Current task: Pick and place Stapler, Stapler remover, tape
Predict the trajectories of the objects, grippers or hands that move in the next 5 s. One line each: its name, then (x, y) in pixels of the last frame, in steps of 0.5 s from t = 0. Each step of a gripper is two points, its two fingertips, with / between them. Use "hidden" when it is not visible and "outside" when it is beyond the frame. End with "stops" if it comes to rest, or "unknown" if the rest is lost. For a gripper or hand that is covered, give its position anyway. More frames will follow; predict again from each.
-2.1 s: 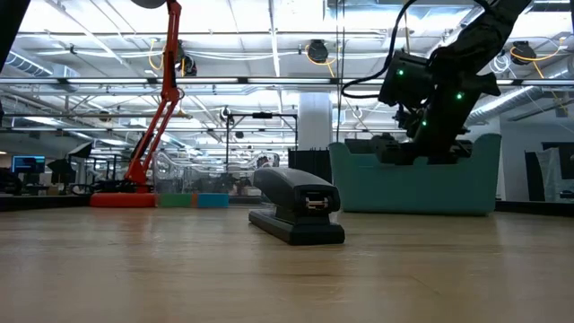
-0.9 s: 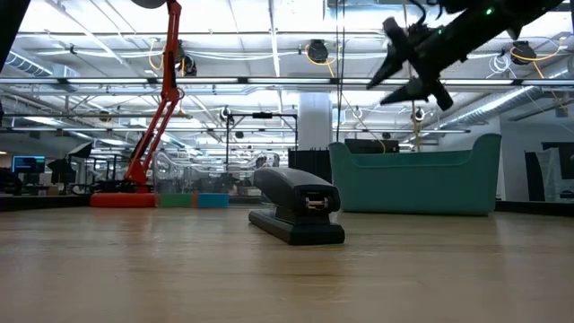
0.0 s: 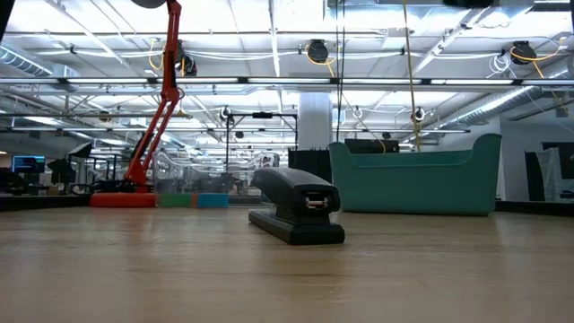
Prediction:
robot's left gripper: outside (282, 23)/outside (303, 19)/outside (270, 60)/(256, 50) (275, 131)/(253, 133) (292, 132)/(280, 135) (286, 125)/(289, 127) (236, 139)/(255, 132) (237, 149)/(268, 131) (314, 145)/(264, 153) (293, 194)/(240, 213)

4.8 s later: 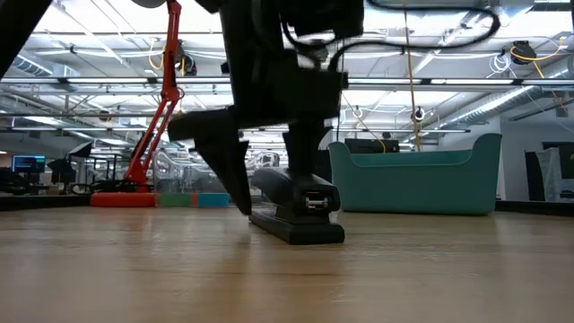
black stapler: (297, 206) (295, 204) (290, 200) (285, 148) (287, 72) hidden hidden hidden hidden hidden hidden
robot's left gripper: (306, 187)/(251, 209) (272, 203)/(236, 212) (232, 209)/(213, 211) (200, 195)/(188, 187) (244, 24)/outside outside outside outside outside outside outside

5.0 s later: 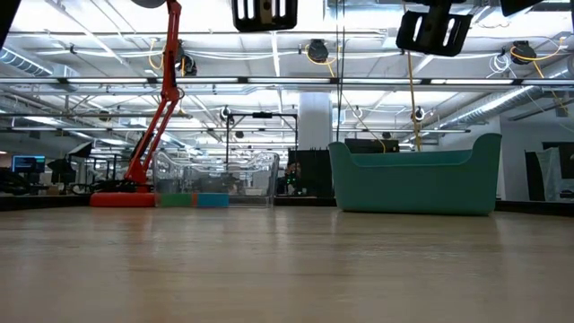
black stapler: hidden hidden hidden hidden (344, 55) (407, 103) (432, 134) (434, 156) (435, 171) hidden hidden
robot's left gripper: outside outside outside (184, 54)/(183, 20) (173, 78)/(170, 71) (168, 98)/(159, 95) (103, 126)/(92, 119) (114, 92)/(107, 75) (109, 91)/(103, 73) (103, 89)/(97, 70) (99, 86)/(92, 65)
robot's right gripper: outside outside outside outside (339, 48)/(350, 62) (410, 93)/(423, 97) (429, 125)/(442, 126) (431, 152)/(444, 152) (433, 156)/(445, 156) (438, 177)/(451, 178) (440, 179)/(453, 179)

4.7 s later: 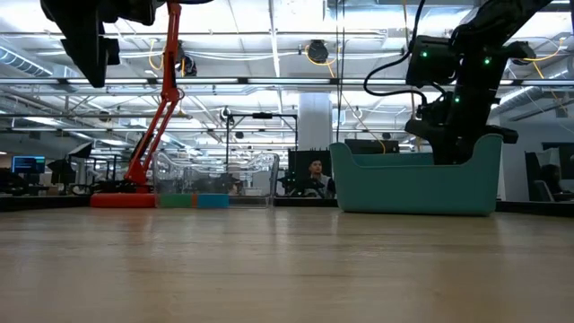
robot's left gripper: (100, 88)/(94, 68) (98, 86)/(90, 65) (96, 85)/(87, 63) (104, 81)/(97, 59) (147, 54)/(139, 25) (151, 31)/outside (141, 65)/(110, 8) outside outside outside outside
robot's right gripper: (440, 179)/(452, 179) (439, 179)/(455, 179) (440, 179)/(456, 180) (411, 143)/(425, 149) (366, 31)/(370, 48) outside outside outside outside stops

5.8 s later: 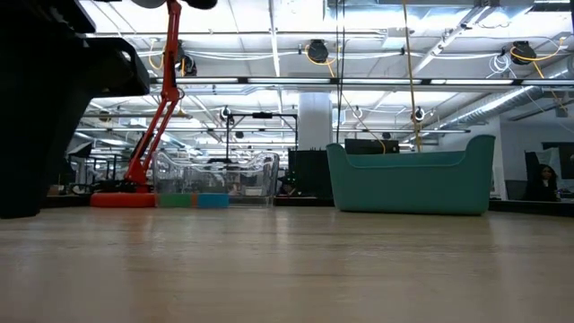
robot's left gripper: (21, 212)/outside outside outside (161, 128)/(159, 121) outside outside outside outside outside outside outside

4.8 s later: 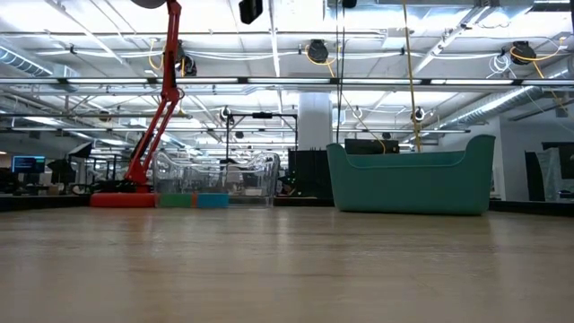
yellow tape roll: hidden hidden hidden hidden hidden (308, 45) (284, 74) (260, 102) (256, 118) (257, 130) (257, 136)
robot's left gripper: outside outside outside outside (263, 7)/outside outside outside outside outside outside outside
robot's right gripper: outside outside outside outside outside (299, 34)/(300, 38) (255, 59)/(256, 63) (248, 93)/(249, 95) (255, 102)/(256, 104) (256, 134)/(258, 135) (250, 129)/(252, 130)

